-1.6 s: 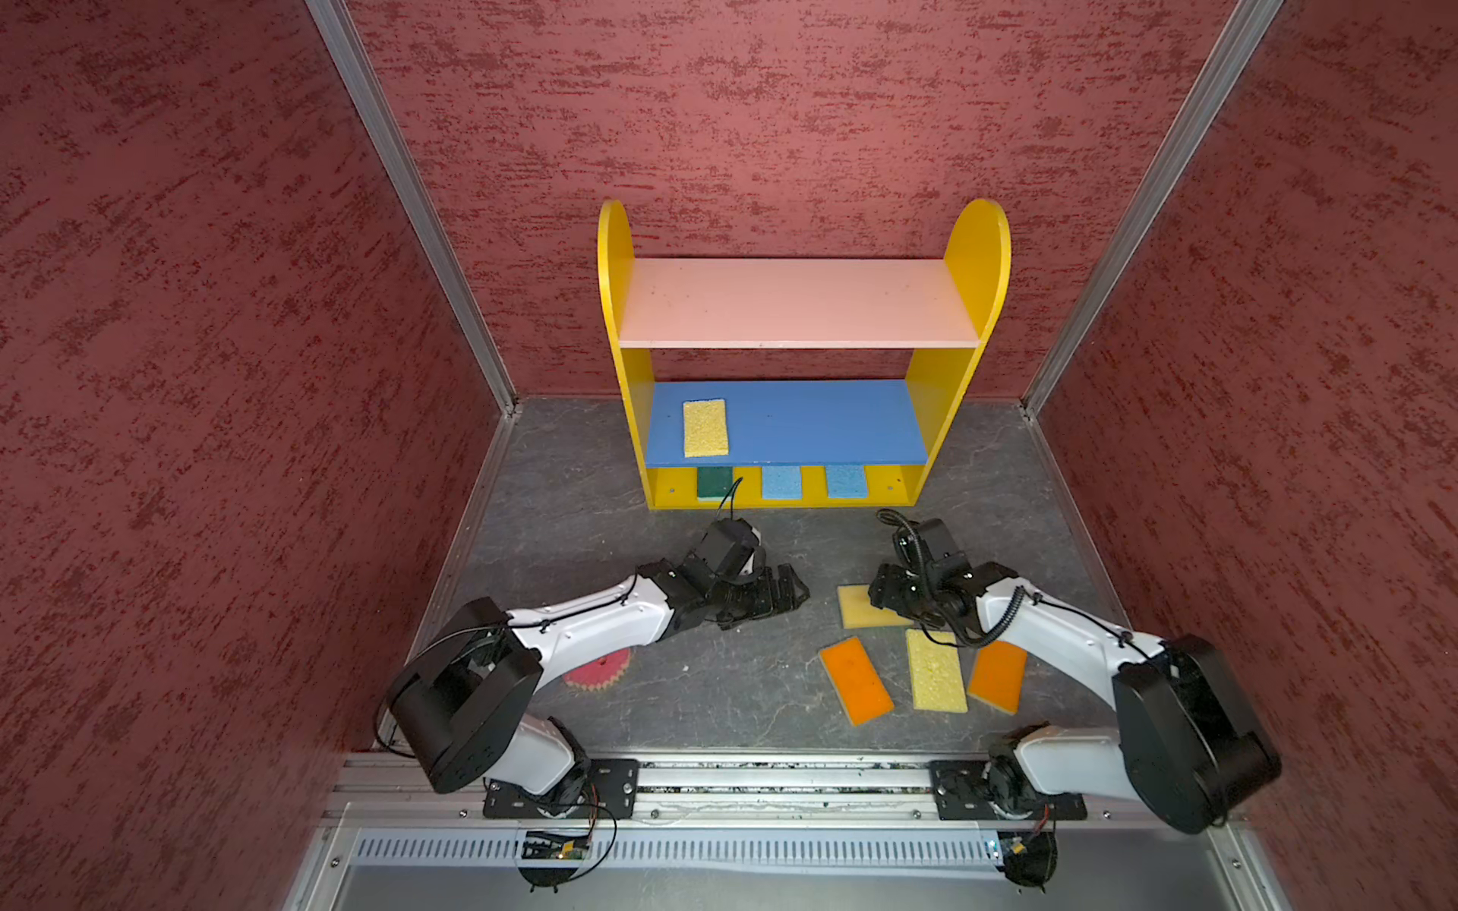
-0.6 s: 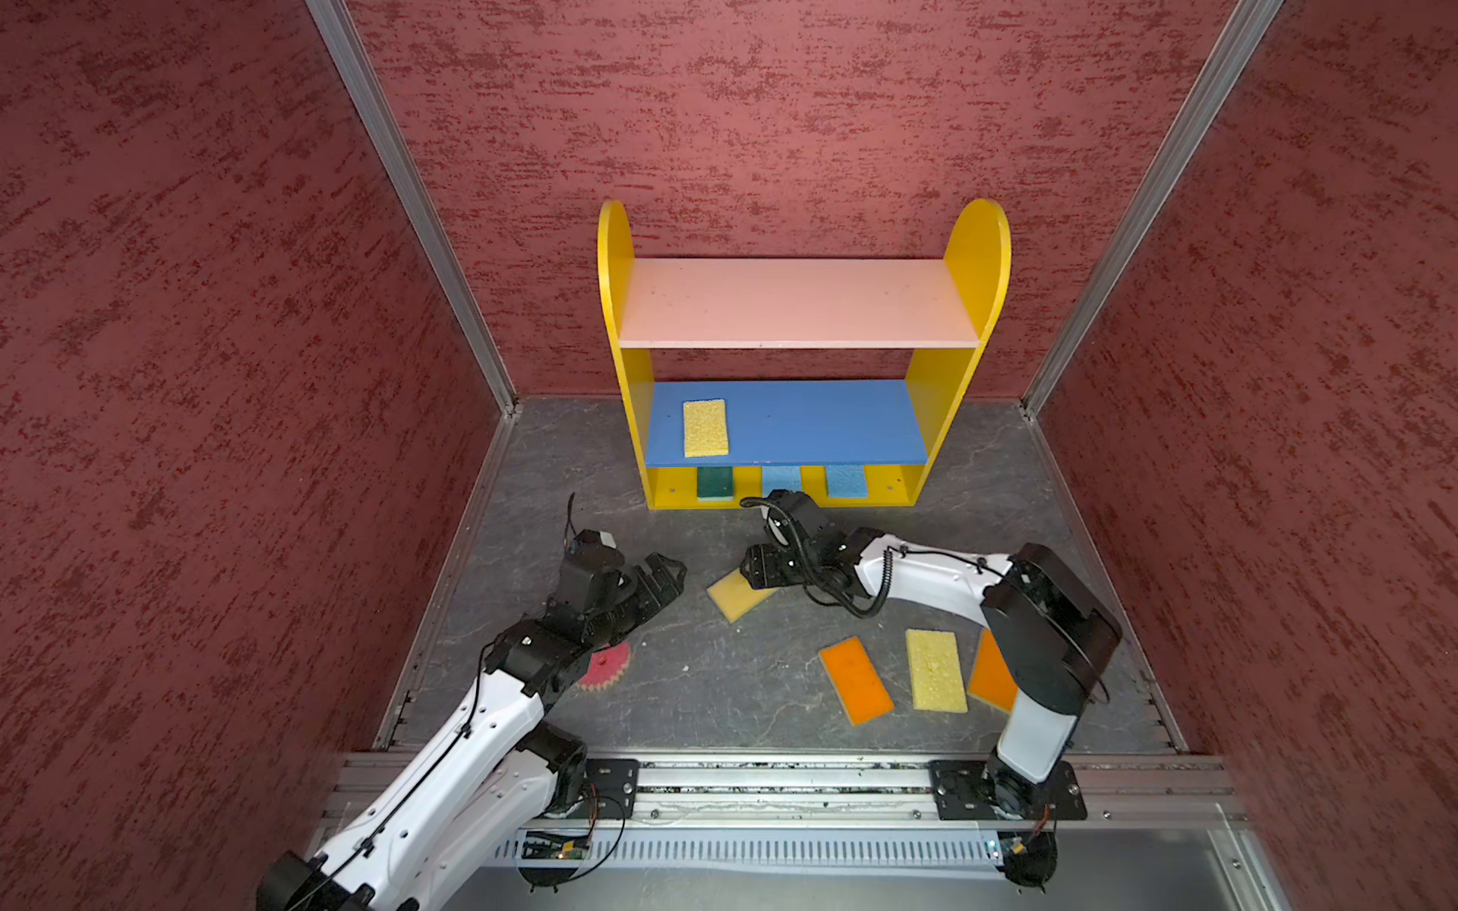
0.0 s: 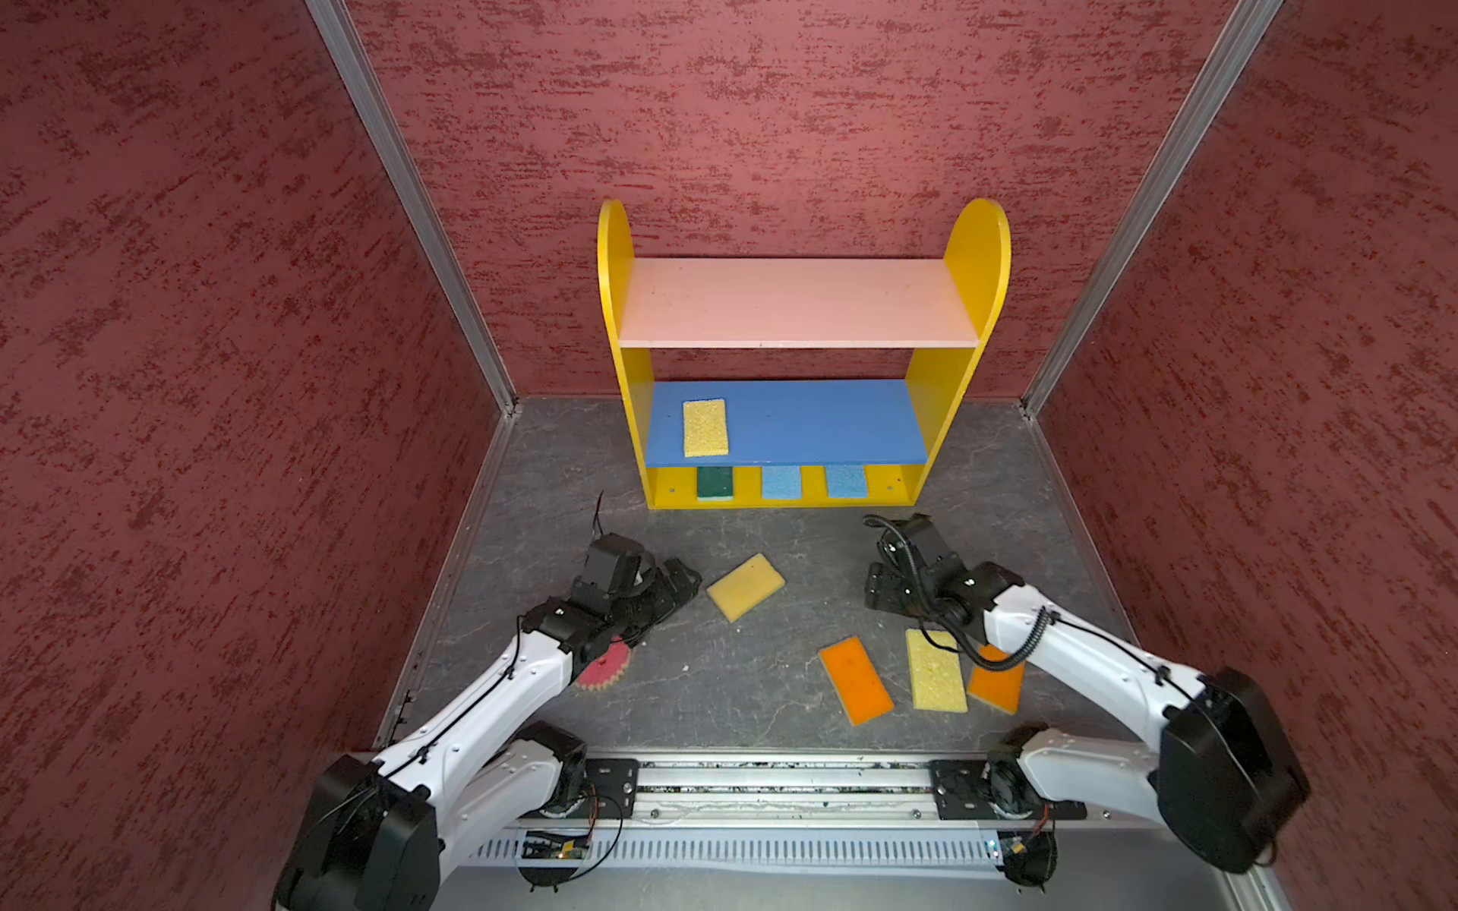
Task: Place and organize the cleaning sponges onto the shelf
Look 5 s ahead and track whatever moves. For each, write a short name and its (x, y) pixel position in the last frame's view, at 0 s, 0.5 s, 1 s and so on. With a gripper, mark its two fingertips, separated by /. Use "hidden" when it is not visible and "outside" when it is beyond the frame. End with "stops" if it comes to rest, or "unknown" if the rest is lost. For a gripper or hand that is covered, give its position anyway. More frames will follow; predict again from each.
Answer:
pale yellow sponge: (936, 670) (897, 649) (857, 628) (831, 616) (826, 618) (822, 622) (822, 622) (818, 606) (806, 587) (788, 581) (778, 573)
robot's left gripper: (660, 613)/(700, 579) (668, 608)/(708, 576) (671, 608)/(711, 577) (671, 610)/(713, 580) (720, 609)/(766, 587) (759, 623)/(799, 607) (767, 616)/(806, 600) (764, 614)/(807, 595) (746, 603)/(789, 581) (758, 582)/(794, 560) (782, 569)/(791, 563)
robot's right gripper: (866, 588)/(909, 597) (905, 638)/(952, 657) (800, 574)/(844, 590) (802, 551)/(846, 562) (842, 601)/(870, 606) (833, 614)/(856, 616) (840, 633)/(852, 634) (845, 630)/(845, 630) (833, 596)/(833, 596) (813, 594)/(813, 594) (797, 589)/(797, 589)

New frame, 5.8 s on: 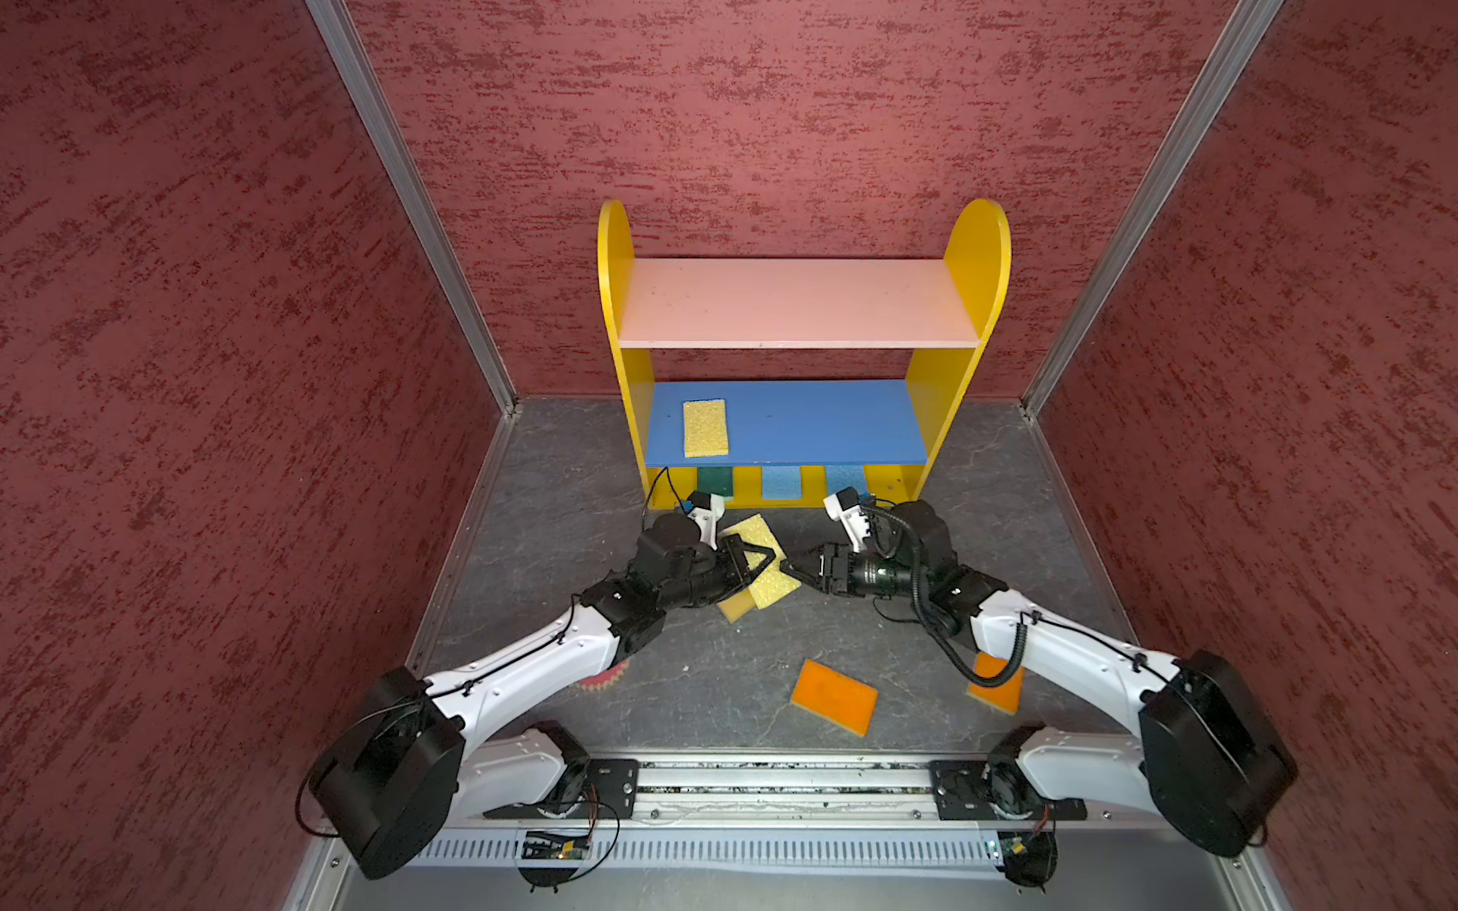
pale yellow sponge: (761, 560) (759, 560) (756, 556) (754, 556) (760, 540) (769, 483) (772, 452) (774, 438) (778, 433) stops
robot's left gripper: (772, 555)/(774, 554) (771, 553)/(773, 552) (773, 549)/(775, 548) (755, 559)/(776, 543) (696, 553)/(723, 531) (647, 574)/(676, 547) (638, 580)/(667, 551) stops
robot's right gripper: (778, 569)/(791, 572) (773, 570)/(780, 574) (771, 573)/(776, 577) (772, 574)/(772, 574) (772, 560)/(772, 560) (771, 491)/(771, 491) (782, 466)/(782, 466) (784, 453)/(784, 453) (778, 436)/(782, 439) (776, 427)/(795, 442) (790, 428)/(814, 445)

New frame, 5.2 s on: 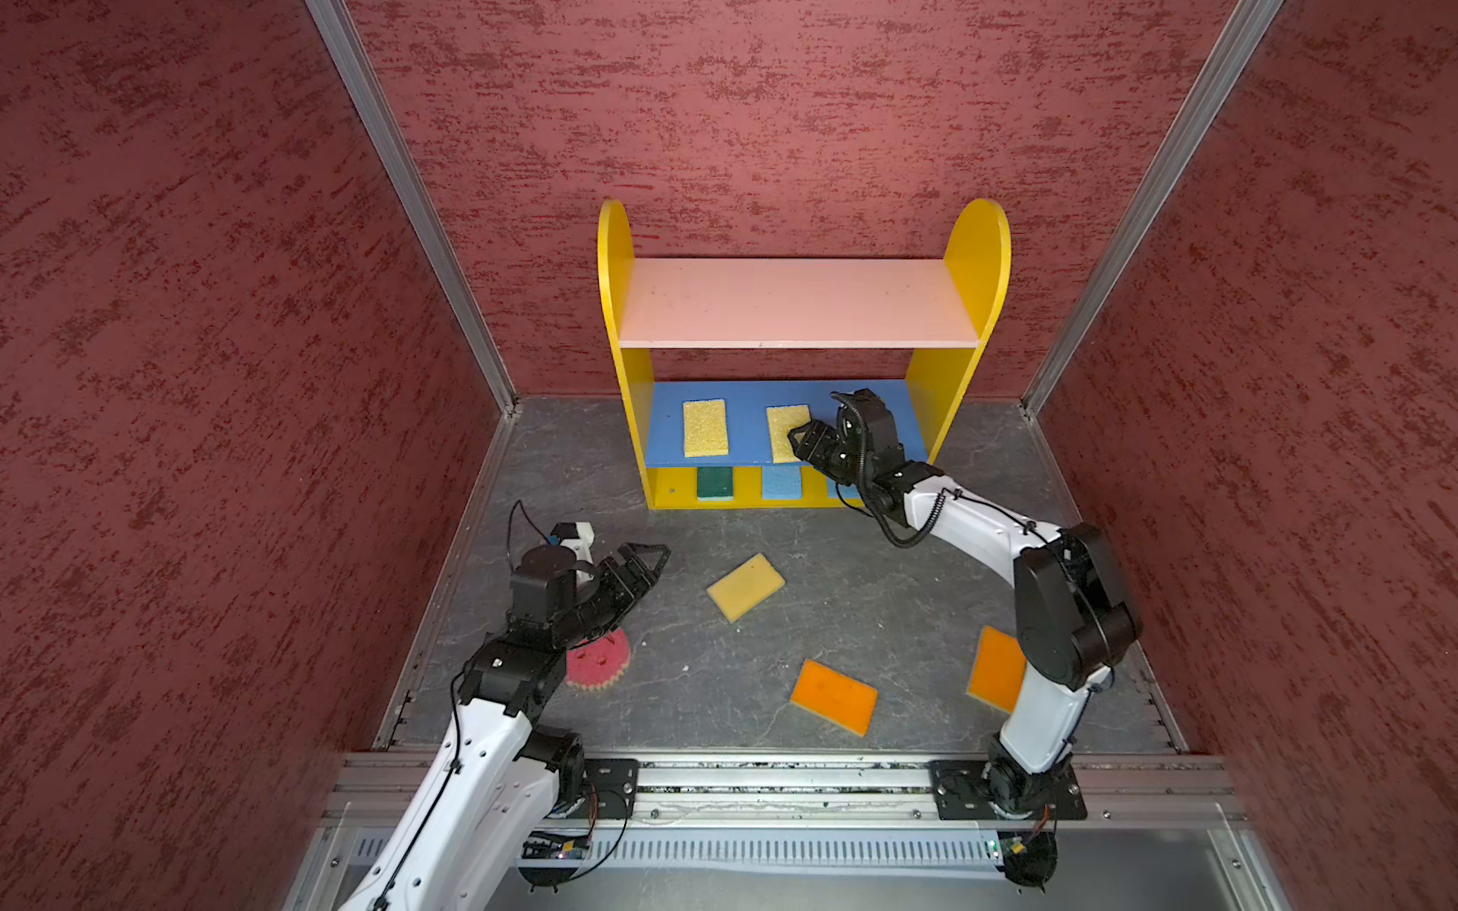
robot's right gripper: (792, 433)/(815, 449) (806, 444)/(820, 451) (806, 459)/(806, 459) (799, 453)/(799, 453) (794, 453)/(794, 453) (793, 445)/(793, 445) (770, 427)/(770, 427) (715, 457)/(715, 457) (694, 457)/(694, 457) stops

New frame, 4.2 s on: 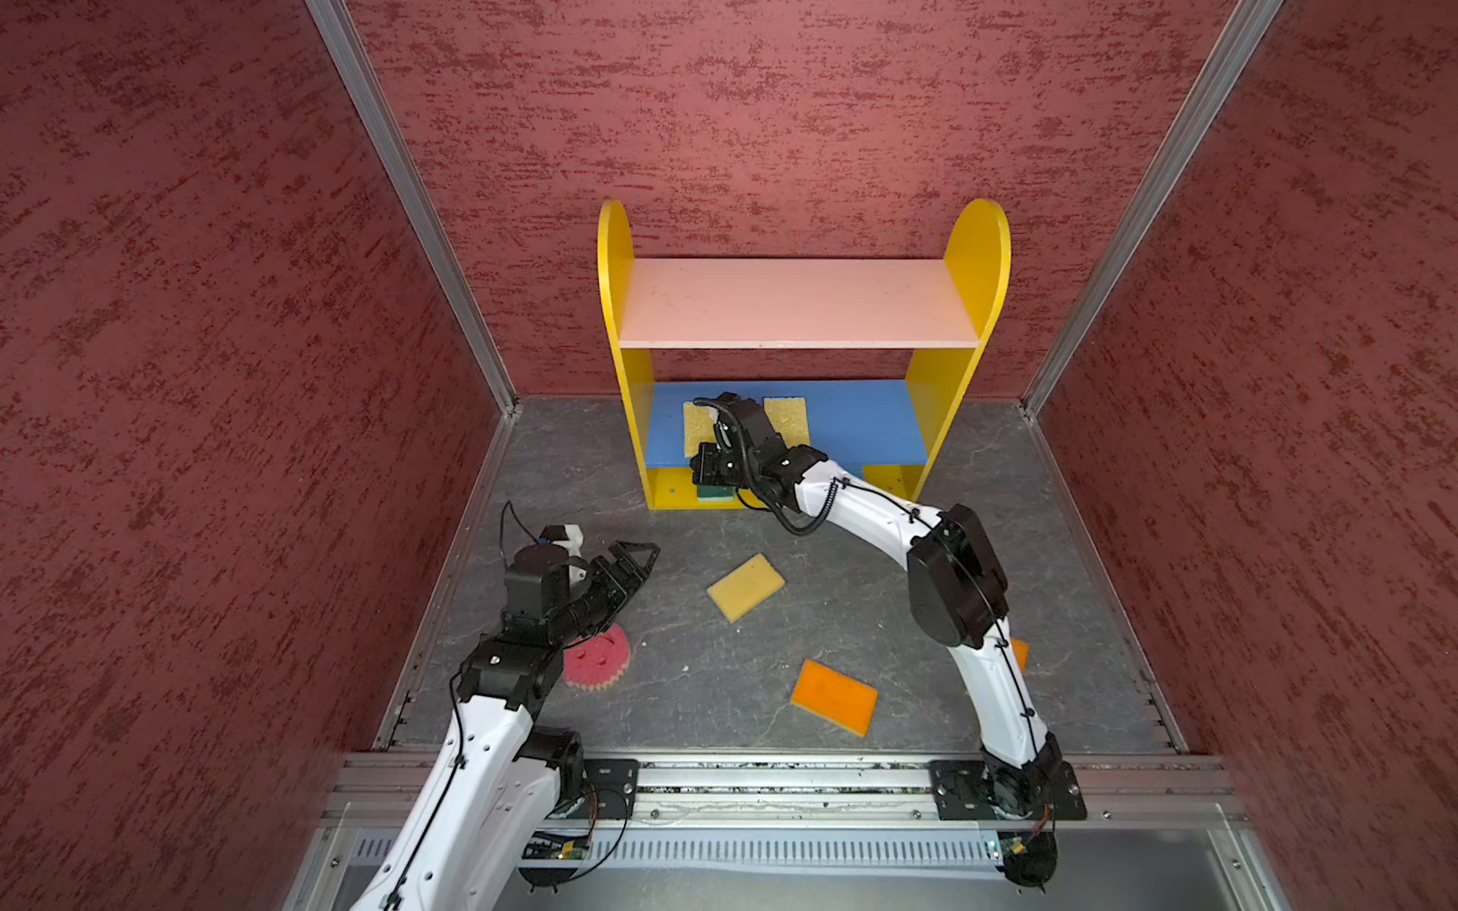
orange sponge: (834, 697) (834, 697) (834, 697) (834, 697) (834, 697) (834, 697) (834, 697) (826, 669) (818, 641) (813, 624) (810, 620)
robot's left gripper: (629, 584)/(656, 549) (629, 587)/(655, 551) (629, 588)/(655, 553) (628, 590)/(654, 554) (627, 599)/(653, 565) (649, 649)/(677, 616) (681, 646)/(718, 615) (695, 630)/(730, 600) (663, 649)/(694, 616) (648, 661)/(677, 623) (674, 654)/(708, 620)
robot's right gripper: (693, 461)/(693, 461) (687, 456)/(687, 456) (685, 452)/(685, 452) (695, 460)/(695, 460) (802, 486)/(817, 484) (837, 627)/(862, 620) (833, 686)/(860, 678) (816, 687)/(828, 684) (803, 642)/(803, 642) (814, 607)/(837, 611) (820, 623)/(820, 623)

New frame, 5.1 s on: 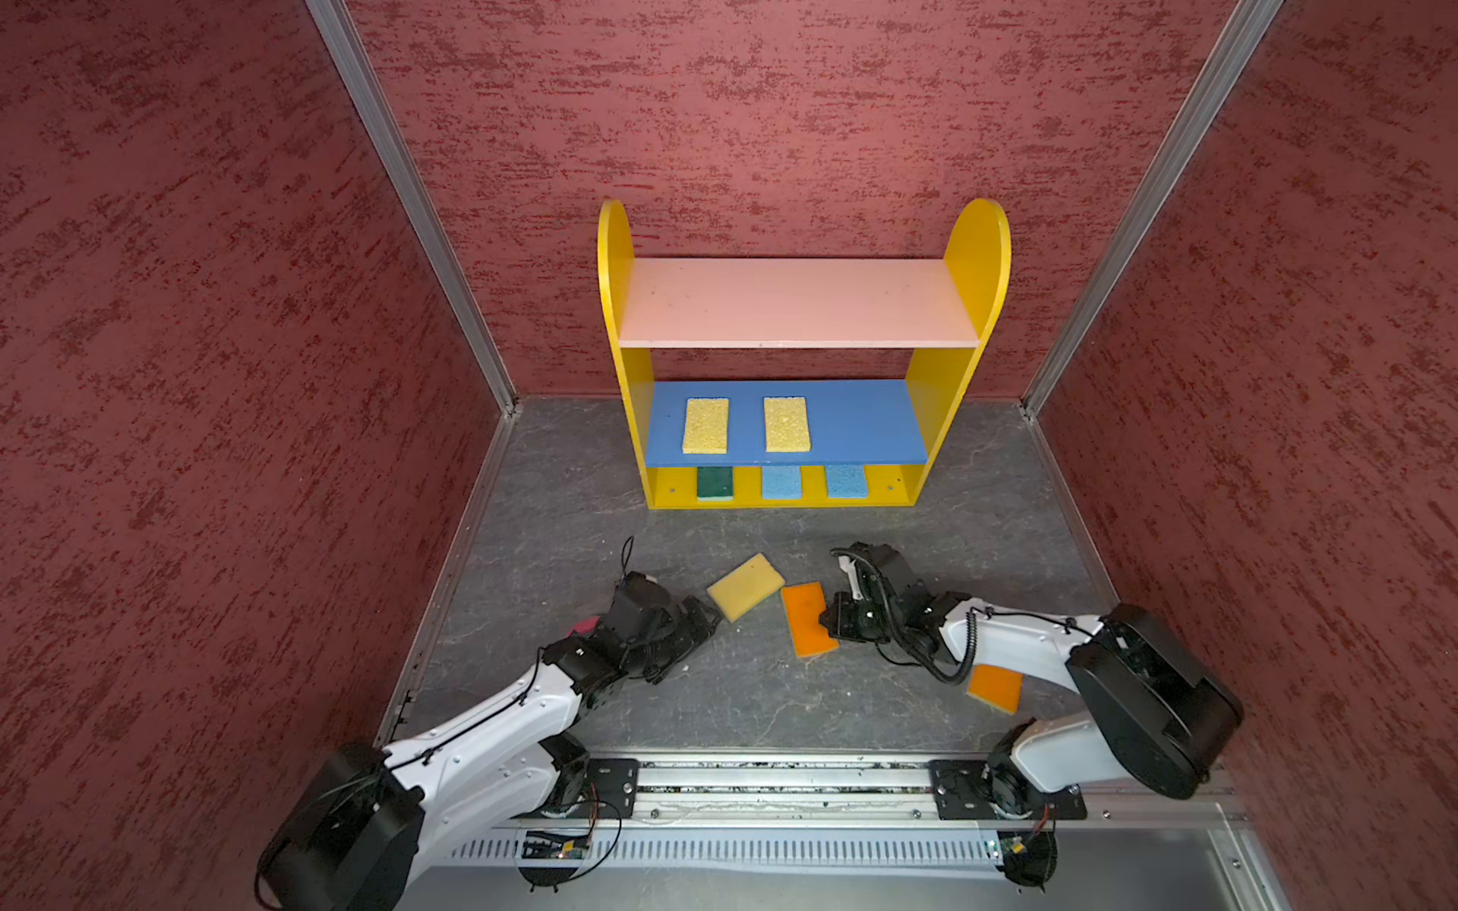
orange sponge: (809, 619) (797, 597) (793, 589) (788, 581) (785, 569) (782, 558) (811, 518) (848, 470) (860, 445) (855, 434) (850, 424)
robot's left gripper: (684, 648)/(720, 617) (753, 601)/(792, 579) (796, 582)/(804, 578) (799, 571)/(803, 570) (794, 559)/(797, 557) (761, 558)/(791, 541) (655, 566)/(685, 545) (642, 598)/(675, 569) (650, 591)/(683, 559) stops
robot's right gripper: (819, 622)/(819, 622) (809, 599)/(809, 599) (798, 592)/(798, 592) (792, 587)/(805, 592) (780, 589)/(784, 596) (779, 588)/(779, 588) (827, 508)/(827, 508) (863, 478)/(864, 478) (857, 462)/(858, 462) (851, 447)/(852, 447) (848, 441)/(852, 442)

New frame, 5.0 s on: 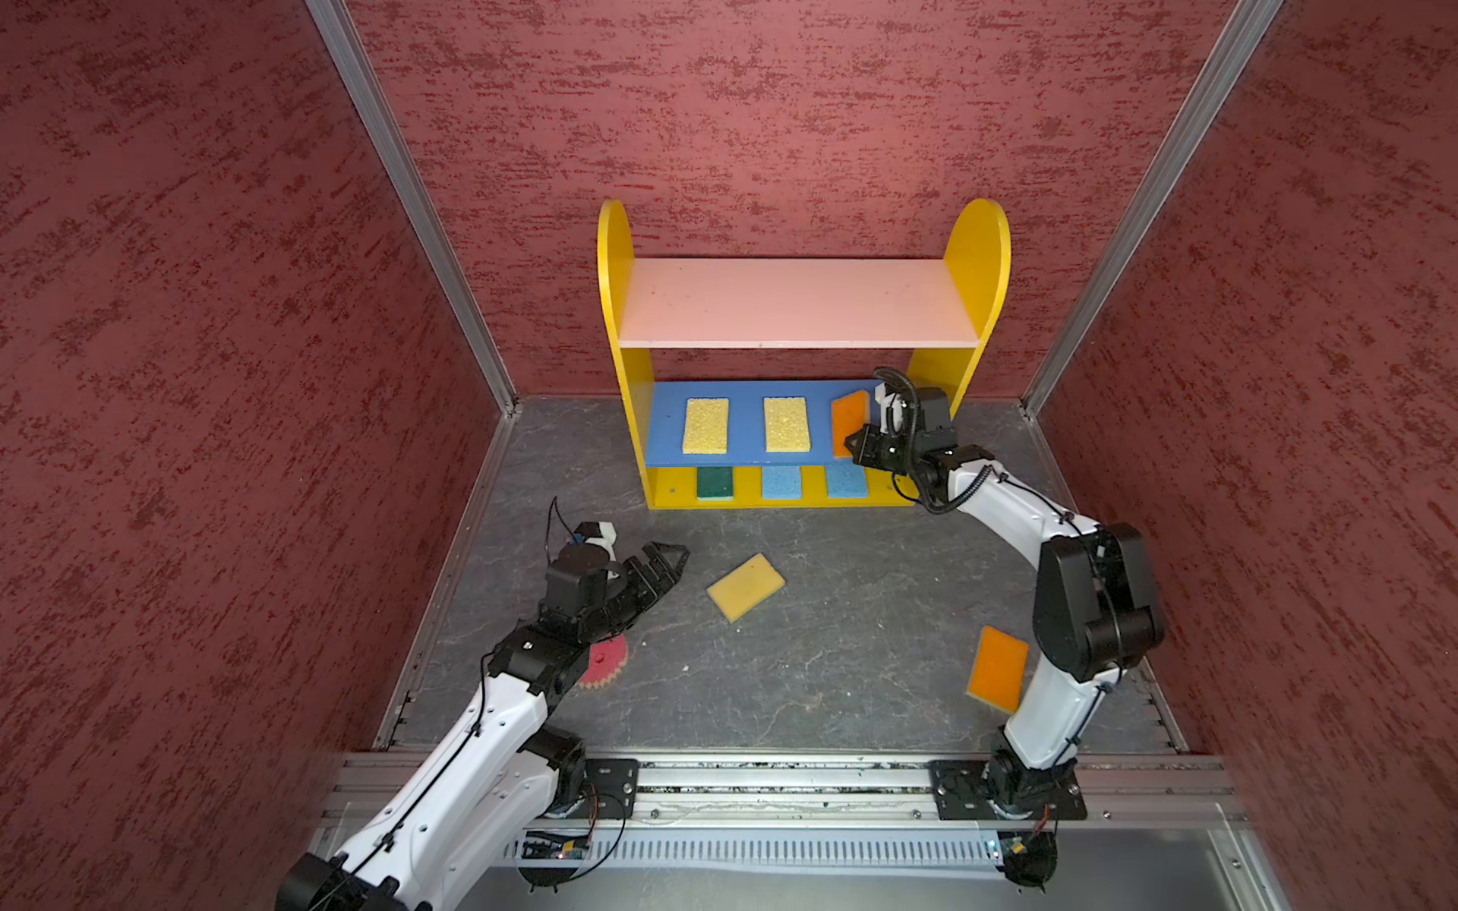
robot's left gripper: (654, 583)/(686, 551) (655, 583)/(687, 550) (655, 582)/(687, 549) (657, 581)/(689, 549) (658, 581)/(690, 548) (659, 578)/(690, 546) (659, 579)/(690, 546) (659, 578)/(690, 545) (654, 574)/(683, 543) (647, 607)/(677, 575) (652, 629)/(685, 595)
robot's right gripper: (848, 441)/(852, 442) (846, 433)/(860, 437) (850, 423)/(879, 432) (858, 426)/(882, 434) (865, 434)/(881, 439) (864, 435)/(883, 441) (866, 435)/(880, 441) (863, 432)/(883, 441) (888, 461)/(902, 468) (886, 511)/(886, 511) (840, 536)/(854, 541)

